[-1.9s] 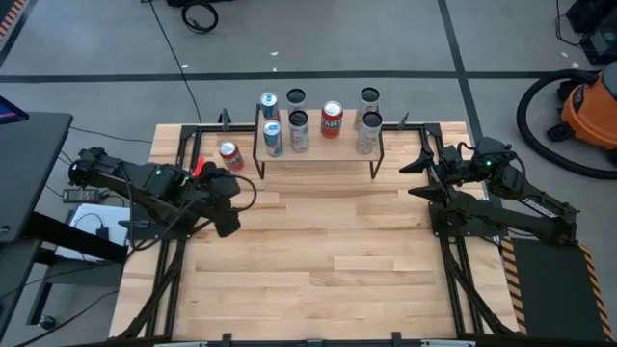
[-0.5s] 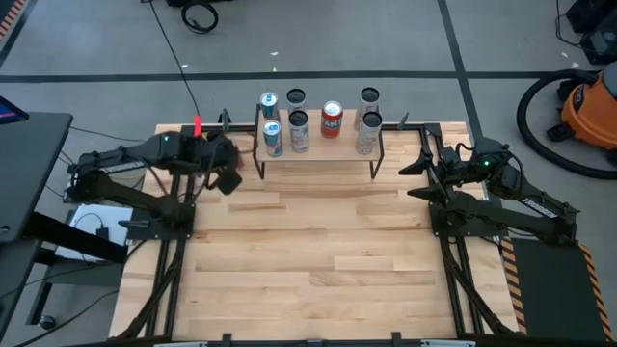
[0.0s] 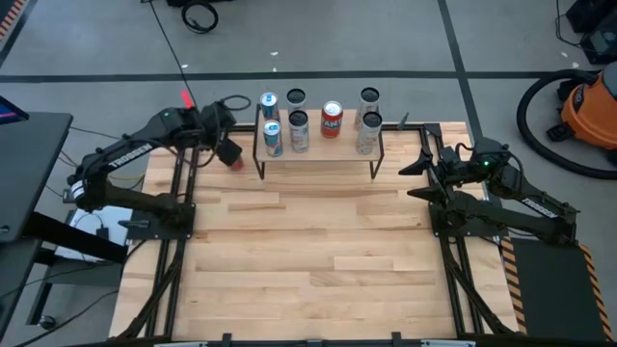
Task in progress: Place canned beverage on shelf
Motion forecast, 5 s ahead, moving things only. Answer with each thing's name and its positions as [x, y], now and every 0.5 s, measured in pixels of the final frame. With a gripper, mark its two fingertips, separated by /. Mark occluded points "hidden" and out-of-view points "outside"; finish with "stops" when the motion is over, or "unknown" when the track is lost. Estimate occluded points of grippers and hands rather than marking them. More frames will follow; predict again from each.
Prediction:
robot's left gripper: [212, 133]/[228, 145] [210, 139]/[225, 151] [217, 141]/[232, 151] [221, 142]/[235, 152] [222, 143]/[236, 153] [219, 147]/[233, 158] stops

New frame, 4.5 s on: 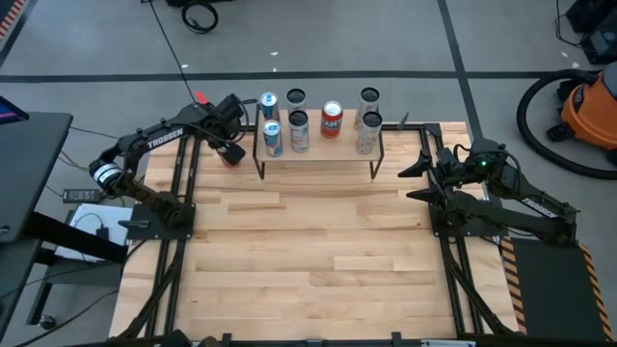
robot's right gripper: [405, 194]/[397, 176] [405, 194]/[397, 176] [405, 194]/[397, 177] [405, 194]/[397, 177] [405, 194]/[397, 177] [405, 194]/[397, 177] [405, 194]/[397, 177] [406, 191]/[397, 175] [407, 192]/[397, 177] [404, 179]/[397, 163] [399, 176]/[391, 161]

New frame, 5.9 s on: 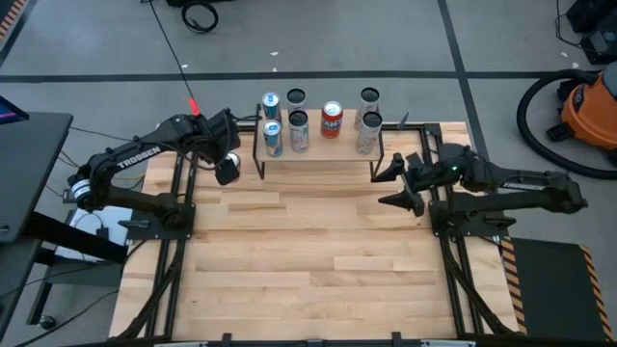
red soda can: [232, 166] [236, 173] [242, 181] [248, 188] [251, 190] [254, 194] [232, 211] [219, 228] [212, 242] [208, 250] [204, 257]
robot's left gripper: [224, 155]/[231, 167] [228, 161]/[234, 174] [234, 171]/[239, 184] [242, 176]/[247, 189] [244, 177]/[249, 191] [246, 176]/[251, 190] [243, 181]/[246, 191] [232, 178]/[236, 188] [214, 173]/[219, 182] [205, 170]/[210, 178] [204, 170]/[210, 178]
robot's right gripper: [377, 200]/[370, 181] [356, 221]/[351, 200] [342, 231]/[336, 210] [323, 230]/[319, 207] [307, 226]/[306, 203] [266, 197]/[271, 179] [252, 215]/[254, 197] [248, 221]/[250, 202] [246, 235]/[244, 216] [246, 242]/[242, 218] [246, 242]/[242, 219]

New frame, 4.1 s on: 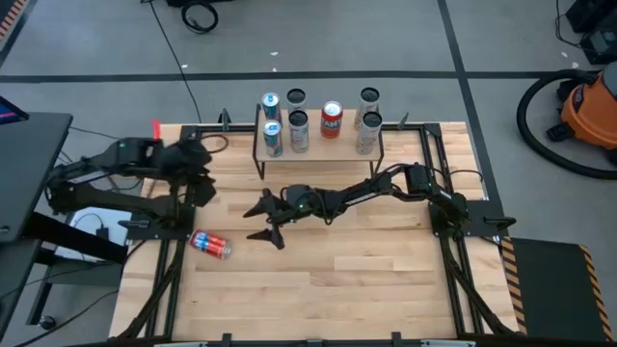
red soda can: [210, 245] [207, 252] [204, 258] [204, 259] [206, 255] [207, 251] [210, 246] [212, 241] stops
robot's left gripper: [210, 172]/[215, 181] [204, 170]/[210, 178] [204, 170]/[210, 178] [205, 168]/[212, 179] [204, 172]/[216, 189] [207, 169]/[214, 192] [208, 166]/[218, 188] [211, 165]/[221, 186] [208, 189]/[211, 213] [202, 209]/[203, 233] [210, 221]/[209, 245]

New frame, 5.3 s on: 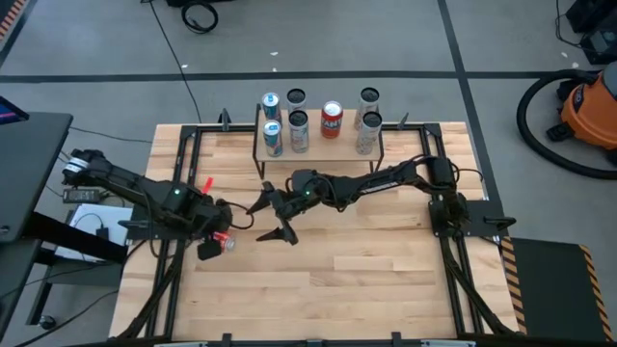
robot's left gripper: [215, 226]/[218, 248] [214, 227]/[218, 250] [214, 227]/[215, 251] [210, 228]/[211, 251] [208, 228]/[208, 252] [217, 232]/[217, 255] [217, 234]/[217, 252] [210, 230]/[209, 249] [215, 225]/[214, 245] [211, 223]/[211, 244] [212, 216]/[210, 237]
robot's right gripper: [255, 239]/[245, 214] [261, 239]/[252, 214] [262, 241]/[252, 216] [266, 239]/[256, 213] [268, 239]/[257, 213] [268, 239]/[257, 214] [268, 240]/[257, 215] [273, 251]/[263, 226] [277, 265]/[271, 239] [269, 260]/[265, 234] [265, 253]/[262, 225]

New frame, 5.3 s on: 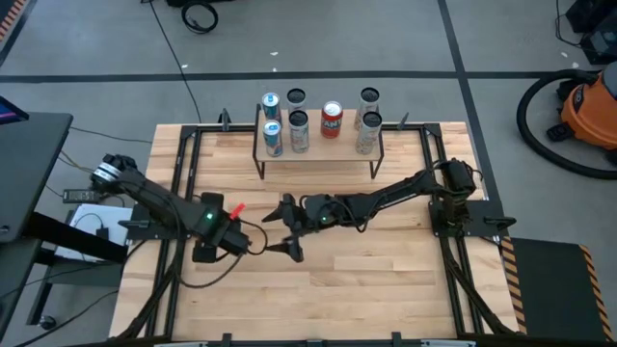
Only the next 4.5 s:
red soda can: hidden hidden hidden [233, 236] [240, 228] [247, 220] [253, 213] stops
robot's left gripper: [211, 217]/[208, 237] [206, 225]/[202, 246] [219, 228]/[212, 248] [233, 223]/[222, 240] [244, 212]/[232, 227] [253, 205]/[239, 214] [262, 199]/[247, 204] stops
robot's right gripper: [263, 248]/[262, 221] [265, 255]/[260, 235] [258, 238]/[256, 217] [256, 233]/[256, 216] stops

